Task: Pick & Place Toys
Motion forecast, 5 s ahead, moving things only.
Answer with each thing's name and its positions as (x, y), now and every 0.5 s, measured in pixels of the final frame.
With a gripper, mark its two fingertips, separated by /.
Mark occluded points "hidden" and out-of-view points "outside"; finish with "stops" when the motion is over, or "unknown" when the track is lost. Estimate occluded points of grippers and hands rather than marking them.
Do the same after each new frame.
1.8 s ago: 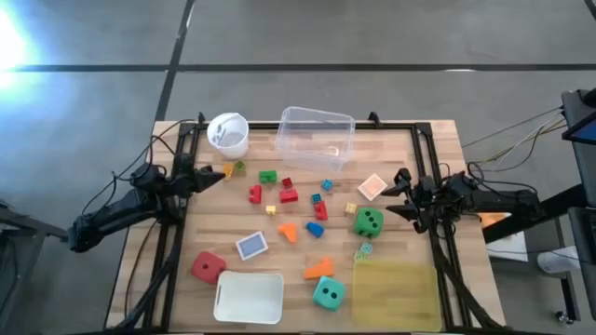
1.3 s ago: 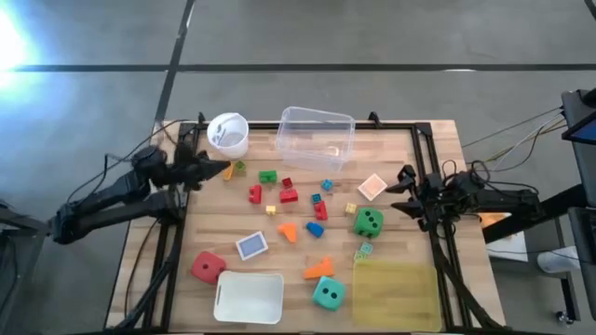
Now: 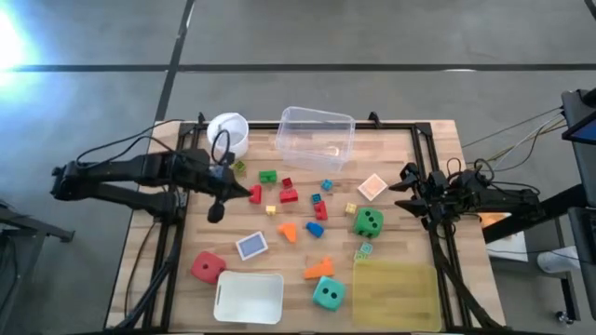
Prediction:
robot's left gripper: (252, 195)/(252, 195) (255, 190)/(260, 195) (259, 197)/(265, 199) (260, 189)/(268, 193) (254, 186)/(269, 188) (245, 188)/(264, 189) (245, 191)/(262, 194) (242, 191)/(263, 196) (243, 195)/(263, 200) stops

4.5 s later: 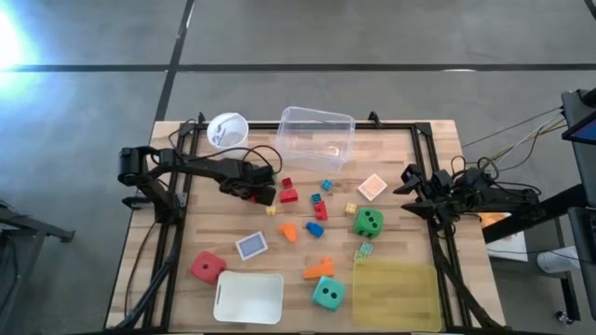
red notched toy block: (254, 194) (253, 192) (252, 190) (266, 164) (280, 138) (288, 132) stops
robot's left gripper: (248, 196)/(259, 199) (250, 197)/(258, 200) (252, 195)/(260, 198) (267, 166)/(275, 170) (276, 144)/(284, 148) (284, 136)/(291, 141) stops
robot's right gripper: (400, 206)/(392, 193) (400, 206)/(392, 193) (400, 206)/(392, 193) (388, 189)/(383, 180) (383, 175)/(380, 167) (364, 154)/(370, 155) (350, 150)/(358, 152) (345, 148)/(351, 150) (349, 148)/(352, 149) (347, 146)/(352, 147) (344, 145)/(354, 149)

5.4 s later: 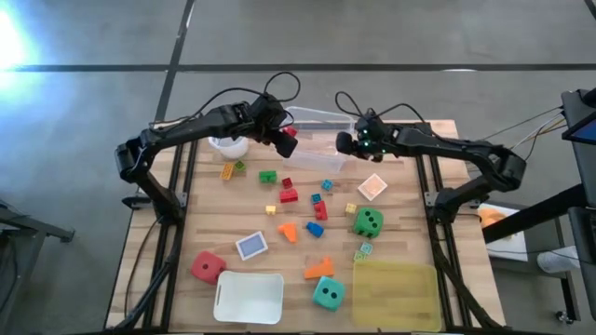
red notched toy block: (289, 132) (289, 132) (289, 132) (288, 133) (287, 133) (287, 133) (287, 134) (289, 134) (293, 131) (298, 134) (303, 137)
clear plastic container: (314, 140) (309, 151) (309, 144) (306, 144) stops
small dark red block: (287, 183) (288, 195) (292, 203) stops
red rectangular toy block: (289, 195) (289, 207) (290, 215) stops
robot's left gripper: (283, 137)/(290, 142) (283, 137)/(290, 142) (283, 137)/(290, 142) (282, 138)/(289, 142) (281, 138)/(288, 143) (281, 138)/(288, 143) (281, 139)/(288, 143) (282, 140)/(288, 145) (289, 137)/(295, 144) (293, 145)/(298, 151) (298, 146)/(304, 151)
robot's right gripper: (338, 150)/(345, 152) (338, 155)/(340, 155) (338, 146)/(339, 146) (332, 142)/(337, 141) (335, 138)/(336, 138) (337, 138)/(339, 138) (333, 139)/(341, 139) (337, 132)/(348, 130) (354, 133)/(365, 130) (361, 138)/(371, 135) (352, 148)/(362, 143)

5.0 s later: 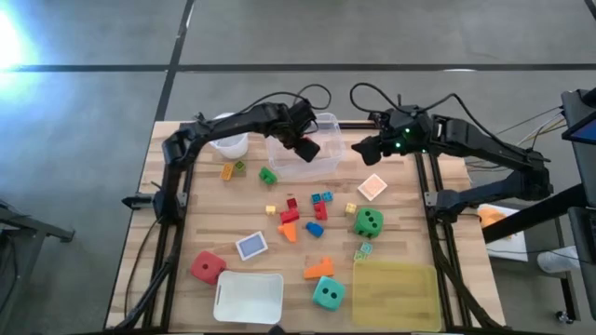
red notched toy block: (303, 137) (303, 140) (299, 148) stops
robot's left gripper: (298, 146)/(304, 151) (299, 147)/(306, 152) (296, 151)/(304, 154) (293, 151)/(301, 154) (292, 152)/(302, 155) (293, 152)/(302, 156) (293, 151)/(302, 156) (290, 149)/(306, 157) (289, 147)/(302, 154) (272, 183)/(276, 194) (252, 210)/(261, 223)
robot's right gripper: (352, 148)/(362, 143) (355, 147)/(364, 143) (355, 147)/(364, 143) (355, 148)/(364, 144) (355, 148)/(364, 145) (356, 148)/(365, 145) (359, 146)/(367, 143) (359, 146)/(368, 143) (360, 147)/(368, 142) (365, 152)/(371, 146) (365, 154)/(372, 148)

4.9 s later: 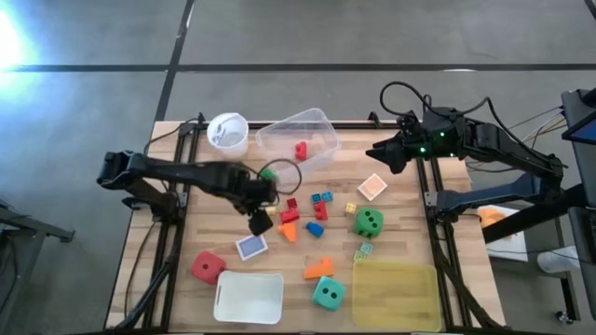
robot's left gripper: (256, 208)/(263, 219) (243, 223)/(256, 240) (248, 230)/(256, 252) (249, 231)/(257, 253) (250, 233)/(259, 255) (251, 233)/(258, 255) (251, 231)/(260, 253) (251, 231)/(260, 253) (250, 236)/(258, 255) (251, 238)/(258, 254) (251, 244)/(251, 263)

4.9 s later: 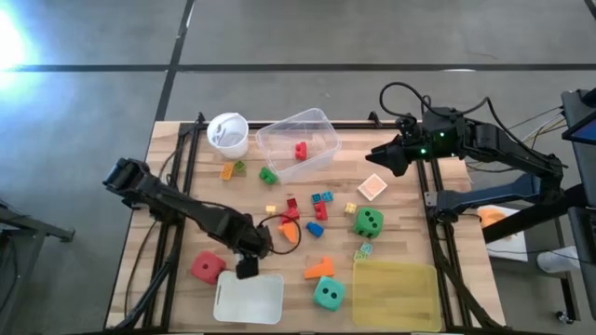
robot's left gripper: (253, 244)/(254, 262) (251, 258)/(250, 279) (242, 286)/(241, 309) (248, 290)/(248, 313) (248, 285)/(248, 307) (252, 284)/(251, 306) (252, 280)/(251, 301) (250, 276)/(249, 296) (252, 277)/(251, 298) stops

